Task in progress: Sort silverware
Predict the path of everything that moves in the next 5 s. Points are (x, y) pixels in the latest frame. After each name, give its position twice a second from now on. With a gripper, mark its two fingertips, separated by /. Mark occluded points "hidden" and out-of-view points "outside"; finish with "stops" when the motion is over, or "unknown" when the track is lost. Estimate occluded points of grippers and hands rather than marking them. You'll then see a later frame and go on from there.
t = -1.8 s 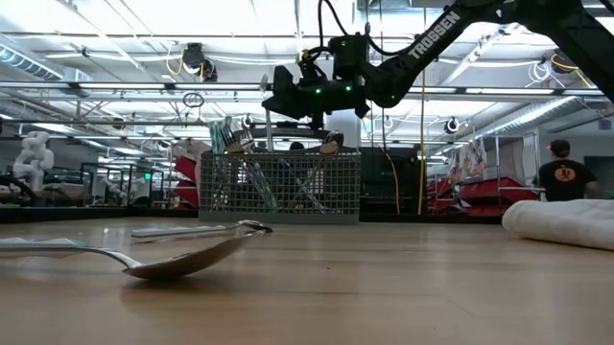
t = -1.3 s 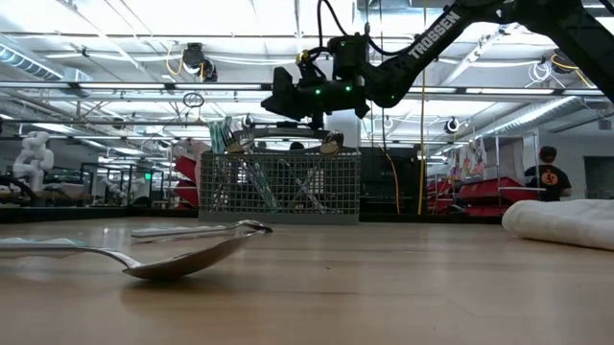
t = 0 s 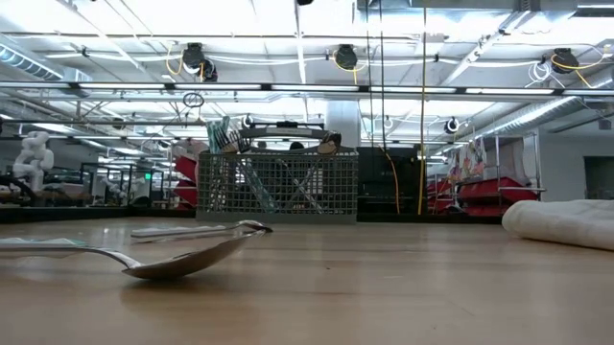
small metal spoon: (202, 231) (202, 231) (208, 231) (237, 231) (265, 232) (301, 232) (348, 232) (395, 233) (396, 233) (397, 233) (342, 138)
robot's left gripper: outside (162, 10)/(162, 9) (168, 16)/(169, 14) (165, 18)/(165, 16) (160, 18)/(160, 17) (159, 18)/(159, 17) stops
robot's right gripper: outside outside (262, 23)/(252, 38) (220, 131)/(219, 129) (216, 202)/(216, 196) (312, 233)/(303, 231) (327, 144)/(328, 146) (348, 168)/(358, 171) (344, 207)/(359, 207) (357, 238)/(367, 237) (296, 160)/(296, 160)

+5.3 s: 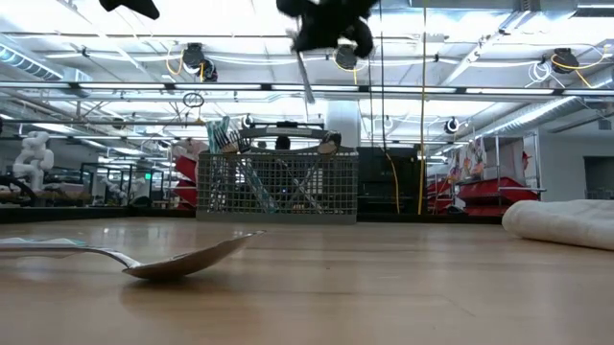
small metal spoon: (301, 67) (288, 34) (294, 42) (315, 69) (313, 111) (310, 137) (305, 144) (296, 162) (292, 172) stops
robot's left gripper: (156, 20)/(156, 19) (156, 19)/(156, 18) (162, 4)/(162, 3) outside stops
robot's right gripper: (296, 54)/(296, 54) (286, 9)/(286, 9) (290, 18)/(290, 18) (314, 45)/(314, 45) (315, 87)/(315, 87) (308, 121)/(308, 121) (304, 117)/(305, 123) (304, 107)/(306, 116) (311, 113)/(313, 121) (319, 79)/(320, 87) (318, 143)/(319, 143)

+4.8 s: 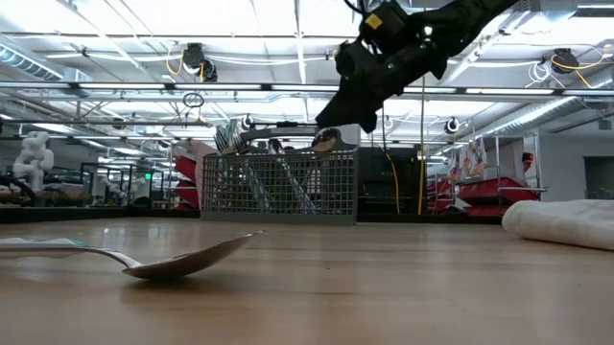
large metal spoon: (120, 257) (120, 257) (120, 257) (120, 257) (120, 257) (120, 257) (120, 257) (143, 251) (240, 190) (339, 108) (346, 103)
robot's left gripper: outside outside outside outside outside outside outside (161, 3)/(161, 2) stops
robot's right gripper: (316, 119)/(317, 123) (326, 161)/(327, 161) (341, 166)/(341, 166) (306, 125)/(306, 125) (291, 79)/(292, 92) (192, 100)/(203, 119) (102, 198)/(130, 208) (164, 324)/(167, 323) (292, 179)/(292, 179) (351, 105)/(351, 105) (362, 90)/(362, 90)

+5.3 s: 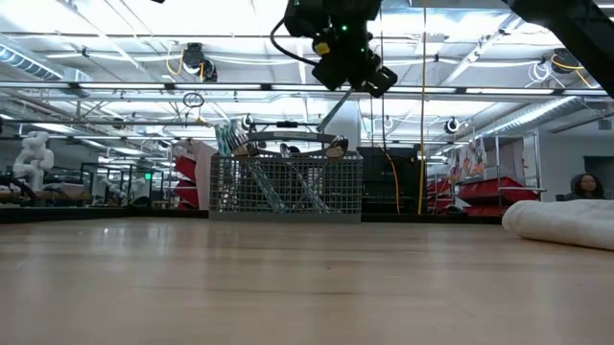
large metal spoon: (342, 102) (333, 121) (324, 145) (318, 170) stops
robot's left gripper: (163, 3)/(163, 2) (163, 4)/(162, 3) (161, 6)/(161, 6) (161, 7)/(161, 6) (166, 1)/outside outside outside outside (125, 27)/(124, 25) (147, 96)/(146, 95) (150, 104)/(150, 103)
robot's right gripper: (358, 87)/(358, 87) (350, 99)/(350, 99) (337, 124)/(337, 124) (336, 133)/(328, 130) (329, 87)/(327, 77) (371, 10)/(372, 19) (446, 14)/(444, 30) (468, 14)/(462, 31) (467, 52)/(462, 66) (471, 46)/(464, 61) (476, 45)/(467, 60)

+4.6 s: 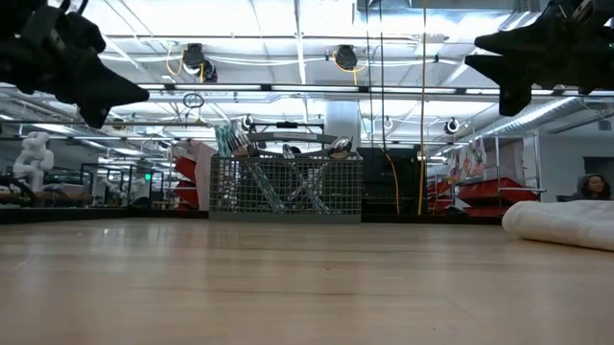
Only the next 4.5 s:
robot's right gripper: (472, 44)/(465, 59) (474, 54)/(466, 68) (474, 68)/(466, 80) (474, 67)/(466, 80) (483, 45)/(475, 59) stops

